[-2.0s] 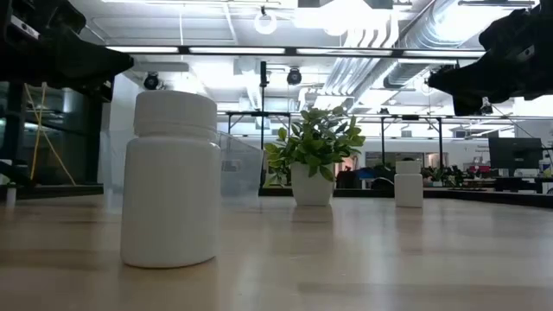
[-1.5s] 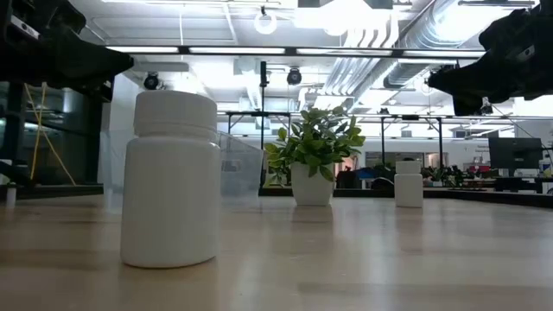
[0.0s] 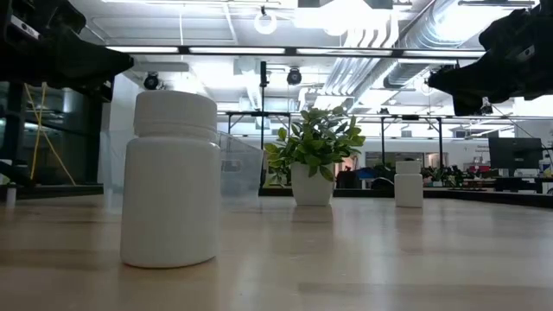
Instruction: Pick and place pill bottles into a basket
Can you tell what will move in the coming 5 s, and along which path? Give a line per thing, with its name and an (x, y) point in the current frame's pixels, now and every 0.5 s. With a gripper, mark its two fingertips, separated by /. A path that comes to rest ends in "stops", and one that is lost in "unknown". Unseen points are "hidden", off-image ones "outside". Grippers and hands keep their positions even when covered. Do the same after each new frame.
robot's left gripper: (131, 64)/(125, 58) (131, 64)/(125, 58) (131, 60)/(125, 53) (138, 69)/(135, 61) stops
robot's right gripper: (431, 85)/(431, 85) (431, 85)/(431, 85) (431, 81)/(431, 81) (424, 87)/(424, 87) (421, 83)/(422, 95) (429, 52)/(433, 70) (418, 40)/(420, 55) (416, 66)/(417, 77) (411, 110)/(412, 115) (399, 146)/(404, 145) (401, 166)/(402, 166)

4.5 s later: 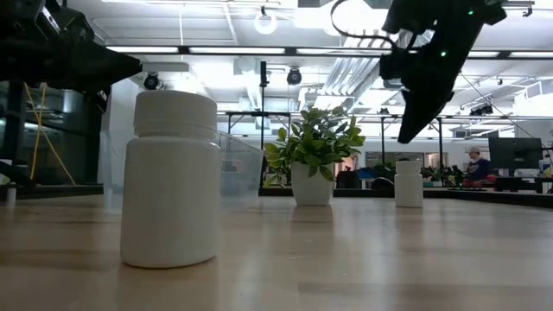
white pill bottle: (409, 184) (409, 184) (409, 184) (409, 184) (412, 181) (406, 170) (364, 124) (322, 78) (286, 48) (276, 43) (276, 40)
robot's left gripper: (140, 71)/(137, 63) (140, 71)/(137, 63) (140, 71)/(137, 63) (140, 71)/(137, 63) (140, 71)/(137, 63) (140, 70)/(137, 63) (140, 71)/(137, 63) (140, 72)/(136, 62) (144, 56)/(132, 25) (159, 55)/(151, 26) (205, 30)/(205, 12)
robot's right gripper: (399, 146)/(404, 145) (401, 166)/(402, 166) (403, 182)/(403, 180) (404, 183)/(404, 181) (409, 183)/(409, 182) (412, 167)/(413, 170) (355, 85)/(359, 99) (312, 43)/(315, 60) (281, 35)/(285, 53) (277, 30)/(280, 48) (276, 28)/(280, 48)

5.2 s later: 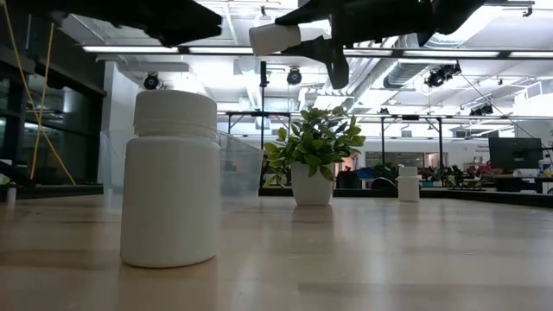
white pill bottle: (276, 39) (277, 48) (280, 58) (281, 63) (281, 64) (282, 66) (283, 69) (285, 71) (285, 72) (278, 60) (242, 63)
robot's left gripper: (222, 31)/(223, 19) (243, 43)/(247, 36) (264, 56)/(269, 54) (278, 66)/(283, 63) (276, 73)/(281, 72) (276, 75)/(280, 74) (278, 68)/(284, 67) (280, 76)/(285, 77) (280, 73)/(285, 74) (281, 58)/(287, 57) (238, 60)/(244, 58)
robot's right gripper: (276, 26)/(280, 46) (278, 38)/(282, 57) (280, 48)/(285, 66) (281, 53)/(286, 70) (280, 52)/(286, 69) (281, 53)/(286, 69) (282, 59)/(288, 74) (283, 61)/(288, 76) (282, 58)/(288, 74) (284, 40)/(290, 64) (295, 45)/(301, 66)

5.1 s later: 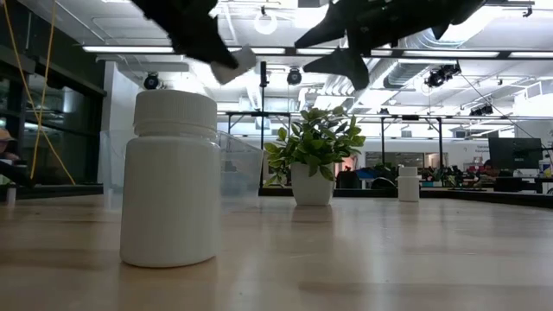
white pill bottle: (233, 65) (233, 75) (221, 87) (212, 103) (220, 113) (225, 122) (225, 123) (226, 123) (231, 121) (236, 118) (223, 131)
robot's left gripper: (230, 70)/(236, 67) (231, 85)/(235, 75) (221, 95)/(222, 83) (210, 114)/(211, 104) (219, 127)/(220, 117) (225, 130)/(226, 119) (224, 133)/(226, 123) (224, 132)/(226, 121) (229, 140)/(229, 129) (237, 141)/(236, 137) (217, 136)/(212, 135)
robot's right gripper: (295, 47)/(302, 68) (296, 48)/(302, 70) (296, 48)/(302, 70) (296, 53)/(304, 73) (297, 56)/(305, 75) (297, 56)/(305, 75) (297, 57)/(305, 76) (291, 43)/(294, 62) (286, 59)/(291, 77) stops

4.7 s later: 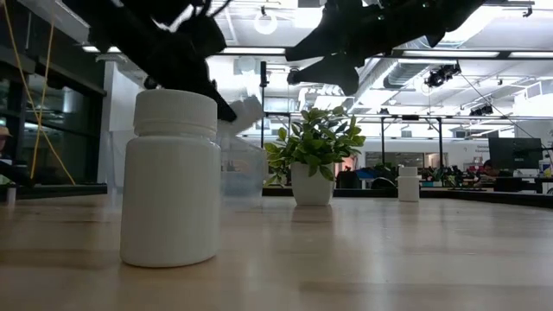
white pill bottle: (238, 117) (213, 139) hidden hidden hidden hidden hidden hidden hidden hidden hidden
robot's left gripper: (237, 122)/(234, 118) (215, 141)/(209, 141) (212, 153)/(202, 157) (218, 162)/(207, 168) (217, 168)/(206, 175) (218, 167)/(203, 177) (220, 145)/(209, 153) (206, 129)/(201, 132) (182, 124)/(186, 123) (166, 136)/(168, 133) (153, 139)/(165, 139)
robot's right gripper: (286, 59)/(292, 78) (288, 66)/(294, 83) (288, 69)/(296, 85) (289, 70)/(296, 86) (289, 71)/(297, 87) (290, 73)/(297, 88) (291, 75)/(298, 90) (292, 78)/(300, 93) (293, 79)/(300, 94) (293, 80)/(301, 95) (295, 84)/(303, 98)

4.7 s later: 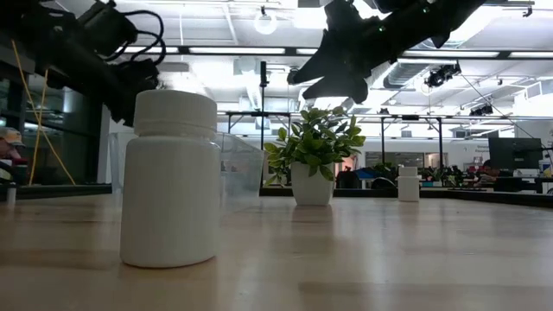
robot's left gripper: (166, 134)/(173, 132) (150, 146)/(164, 143) (154, 151)/(167, 148) (153, 157)/(164, 154) (150, 163)/(159, 163) (149, 164)/(157, 165) (152, 160)/(161, 160) (147, 168)/(160, 170) (149, 176)/(162, 178) (155, 177)/(164, 177) (157, 174)/(166, 174)

